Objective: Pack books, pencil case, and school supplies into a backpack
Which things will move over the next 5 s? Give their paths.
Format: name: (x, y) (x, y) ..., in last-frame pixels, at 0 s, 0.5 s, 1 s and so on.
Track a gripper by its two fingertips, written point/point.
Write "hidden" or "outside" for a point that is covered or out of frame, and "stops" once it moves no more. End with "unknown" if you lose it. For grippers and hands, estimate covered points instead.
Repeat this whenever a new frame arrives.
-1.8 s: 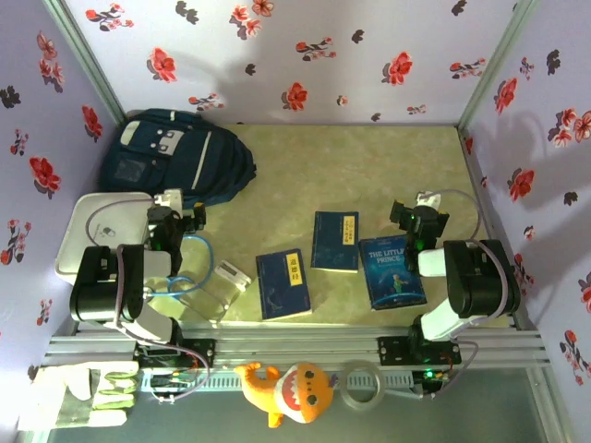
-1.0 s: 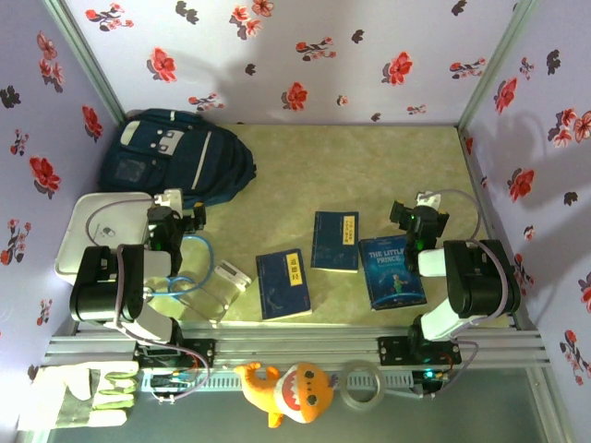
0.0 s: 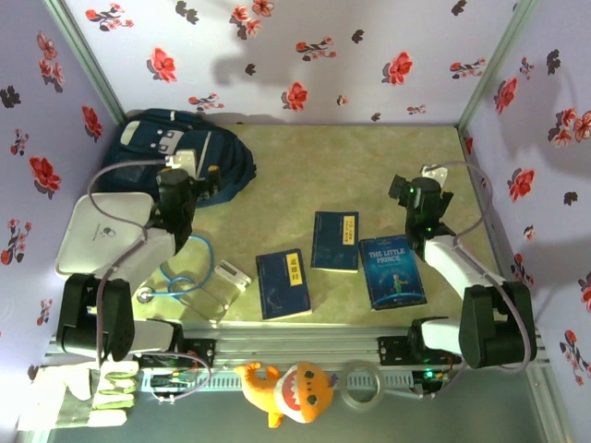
navy blue backpack: (175, 159) (175, 159) (179, 160) (207, 165) (237, 174) (249, 178) (249, 176) (255, 173) (283, 177) (293, 174) (294, 174)
left gripper: (168, 167)/(214, 168) (211, 163)/(236, 166) (252, 164)/(257, 167) (279, 184)/(284, 187) (271, 166)/(293, 170) (244, 181)/(256, 195) (238, 202)/(234, 219) (242, 198)/(238, 213) (251, 184)/(246, 200) (248, 166)/(238, 183) (267, 175)/(251, 194)
right gripper: (397, 176)/(448, 192) (379, 182)/(411, 201) (363, 187)/(381, 209) (361, 188)/(380, 209) (359, 186)/(378, 208) (336, 176)/(354, 195) (317, 178)/(330, 192) (317, 185)/(329, 199) (311, 217)/(326, 233) (299, 217)/(318, 236) (320, 195)/(340, 215)

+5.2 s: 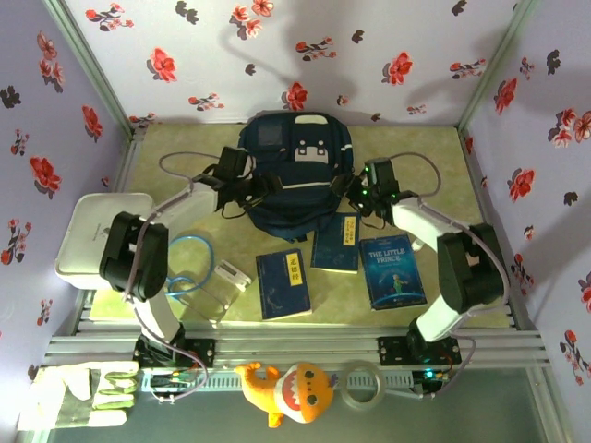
navy blue backpack: (295, 174) (292, 174) (260, 174) (260, 174) (260, 174) (260, 174) (260, 174) (264, 172) (267, 172) stops
left gripper: (278, 181)/(259, 200) (277, 178)/(259, 197) (246, 173)/(222, 191) (278, 188)/(263, 201) (290, 197)/(280, 205) (289, 200)/(282, 206) (287, 203)/(284, 207) (281, 182)/(277, 186) (279, 174)/(275, 177) (278, 169)/(274, 173) (277, 168)/(274, 172)
right gripper: (332, 186)/(351, 205) (319, 182)/(339, 200) (286, 189)/(306, 209) (313, 190)/(333, 208) (324, 191)/(345, 208) (325, 192)/(345, 209) (325, 193)/(345, 209) (323, 185)/(335, 197) (317, 180)/(325, 190) (314, 175)/(318, 183) (313, 176)/(316, 182)

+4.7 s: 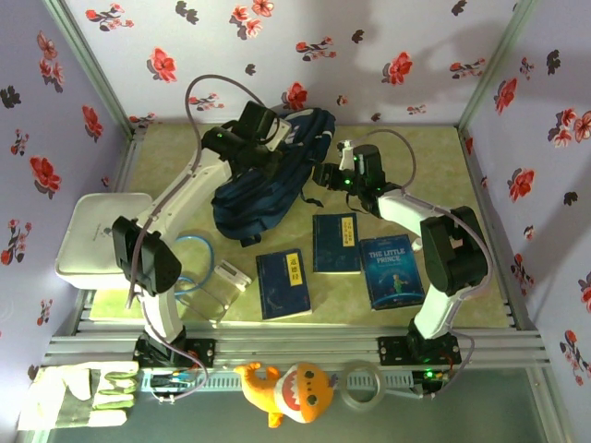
left gripper: (277, 168)/(273, 172) (277, 168)/(274, 172) (278, 169)/(274, 172) (278, 169)/(274, 173) (278, 169)/(274, 173) (277, 169)/(274, 172) (275, 167)/(272, 171) (277, 168)/(273, 171) (287, 168)/(283, 172) (292, 166)/(288, 169) (292, 162)/(286, 169)
right gripper: (314, 173)/(317, 179) (312, 178)/(315, 184) (311, 183)/(313, 188) (311, 185)/(313, 189) (312, 184)/(313, 188) (312, 182)/(313, 187) (310, 181)/(311, 185) (312, 186)/(313, 191) (294, 210)/(297, 215) (294, 217)/(299, 226) (295, 207)/(303, 220)

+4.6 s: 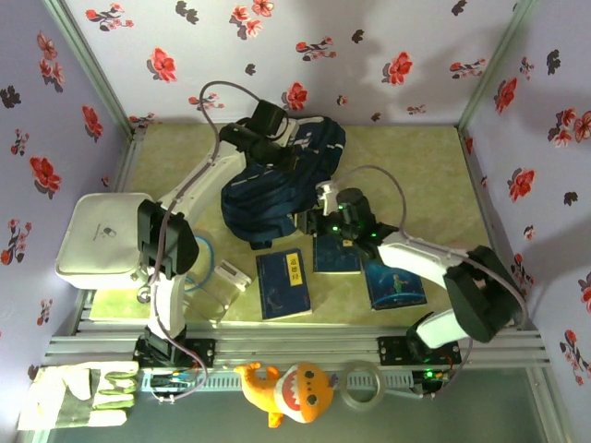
left gripper: (293, 165)/(289, 169) (292, 161)/(286, 169) (291, 157)/(282, 168) (286, 157)/(275, 174) (268, 178)/(257, 202) (283, 203)/(268, 222) (286, 205)/(275, 220) (285, 207)/(276, 218) (283, 209)/(278, 216) (281, 210)/(277, 216) (279, 212)/(276, 217)
right gripper: (295, 217)/(300, 228) (295, 205)/(304, 217) (295, 192)/(308, 207) (295, 181)/(310, 197) (292, 176)/(304, 189) stops

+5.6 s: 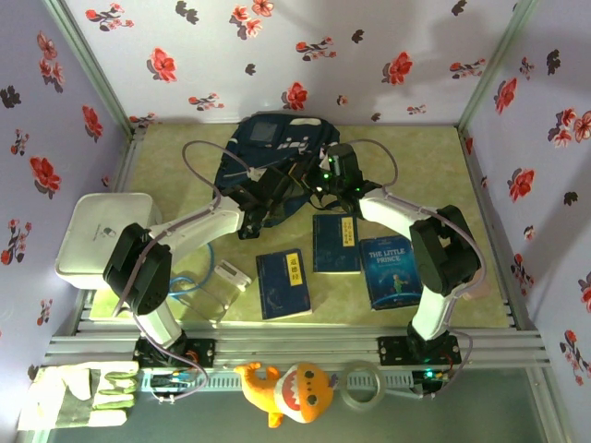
navy blue backpack: (275, 171) (275, 171) (284, 170) (289, 170) (295, 172) (295, 172) (295, 171) (294, 169) (295, 170) (300, 171) (303, 172)
left gripper: (278, 213)/(275, 217) (278, 213)/(275, 217) (260, 215)/(257, 219) (266, 217)/(263, 221) (285, 212)/(283, 216) (290, 212)/(287, 216) (284, 214)/(281, 218) (266, 213)/(263, 216) (280, 217)/(277, 221) (299, 220)/(296, 224) (309, 221)/(306, 225)
right gripper: (291, 173)/(303, 187) (292, 174)/(304, 188) (310, 173)/(321, 186) (318, 170)/(333, 191) (325, 186)/(341, 209) (321, 198)/(335, 219) (327, 199)/(336, 210) (326, 195)/(335, 205) (328, 188)/(340, 200) (339, 193)/(356, 214) (338, 199)/(358, 228)

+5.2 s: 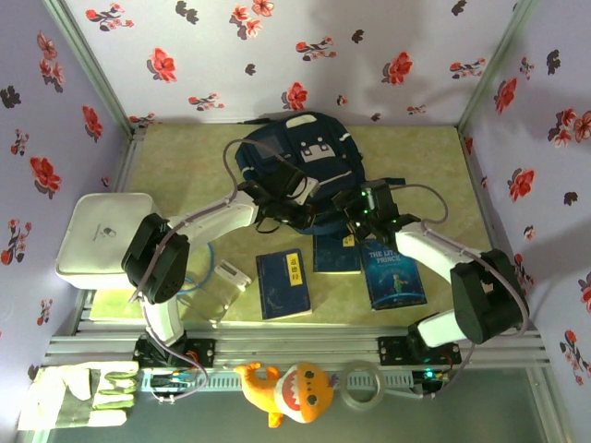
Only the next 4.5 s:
navy blue backpack: (303, 173) (303, 174) (303, 174) (302, 174) (302, 175) (281, 179) (256, 184) (245, 186) stops
left gripper: (310, 221)/(307, 225) (304, 223)/(302, 227) (295, 224)/(292, 228) (276, 213)/(273, 217) (259, 201)/(256, 205) (237, 198)/(234, 202) (213, 198)/(211, 203) (227, 195)/(223, 204) (267, 190)/(260, 205) (306, 191)/(296, 211)
right gripper: (332, 200)/(353, 231) (333, 205)/(349, 230) (335, 212)/(345, 230) (341, 211)/(349, 227) (347, 209)/(354, 224) (324, 199)/(332, 212) (293, 187)/(304, 198) (292, 193)/(303, 202) (312, 210)/(320, 218) (330, 212)/(337, 221)

